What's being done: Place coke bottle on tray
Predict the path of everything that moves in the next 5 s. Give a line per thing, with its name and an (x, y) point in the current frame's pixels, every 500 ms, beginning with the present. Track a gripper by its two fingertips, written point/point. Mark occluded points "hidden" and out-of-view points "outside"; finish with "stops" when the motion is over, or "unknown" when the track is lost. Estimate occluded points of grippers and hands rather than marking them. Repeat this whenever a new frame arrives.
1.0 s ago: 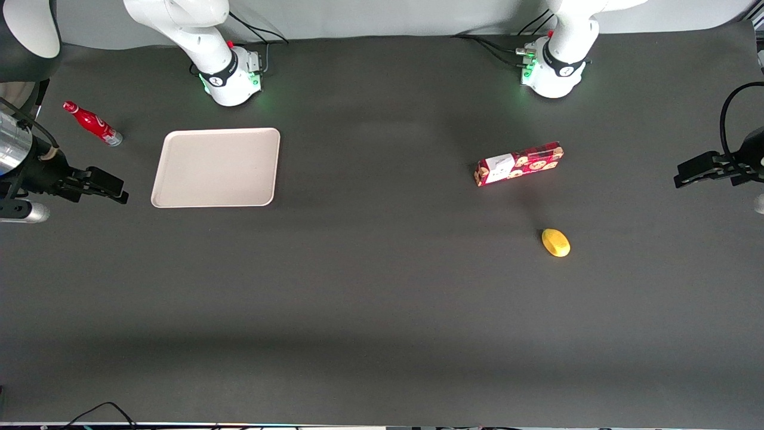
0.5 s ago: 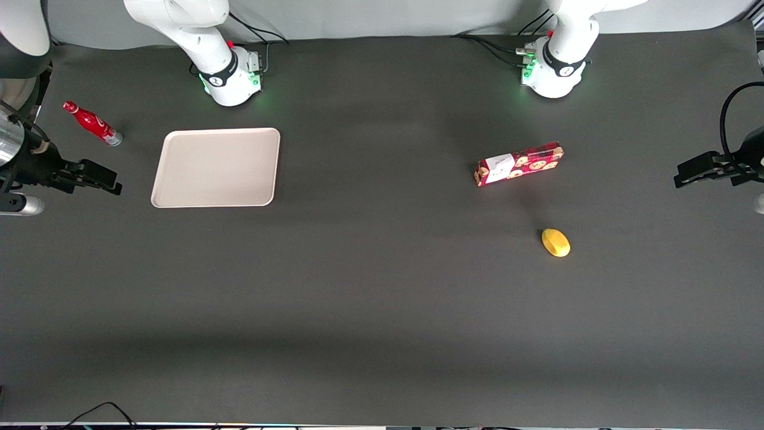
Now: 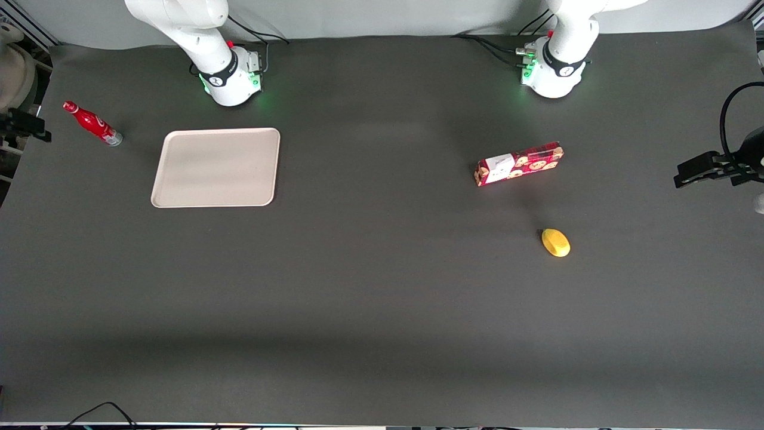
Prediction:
red coke bottle: (95, 125) (95, 125) (95, 125) (95, 125) (95, 125) (95, 125) (95, 125) (95, 125) (95, 124) (66, 118) (24, 107)
gripper: (6, 144)/(51, 140) (22, 115)/(58, 108) (40, 106)/(74, 99) (49, 105)/(80, 99) (53, 108)/(83, 102) (56, 113)/(87, 107) (63, 113)/(87, 108) (70, 113)/(83, 110) (73, 113)/(83, 110) (43, 107)/(54, 104) outside

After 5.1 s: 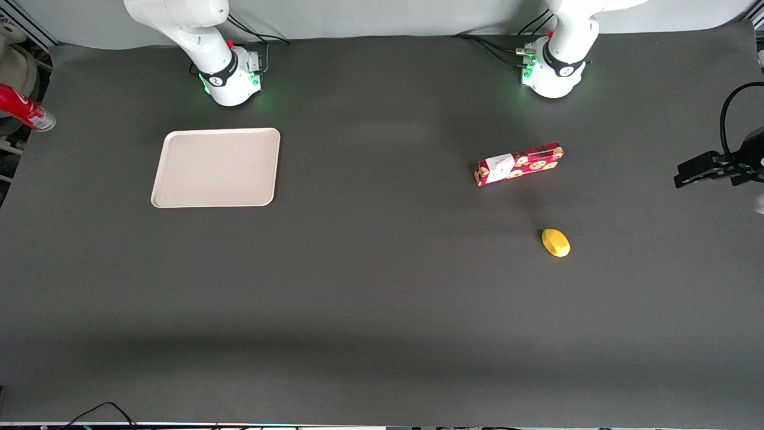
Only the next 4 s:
red coke bottle: (18, 105) (74, 142) (127, 180) (151, 180) (163, 177) (164, 173) stops
gripper: outside (34, 127)/(50, 122) (98, 173)/(111, 168) (129, 175)/(140, 172) (138, 172)/(148, 168) (138, 171)/(150, 168) (125, 171)/(152, 164) (71, 174)/(109, 167) (44, 197)/(89, 194)

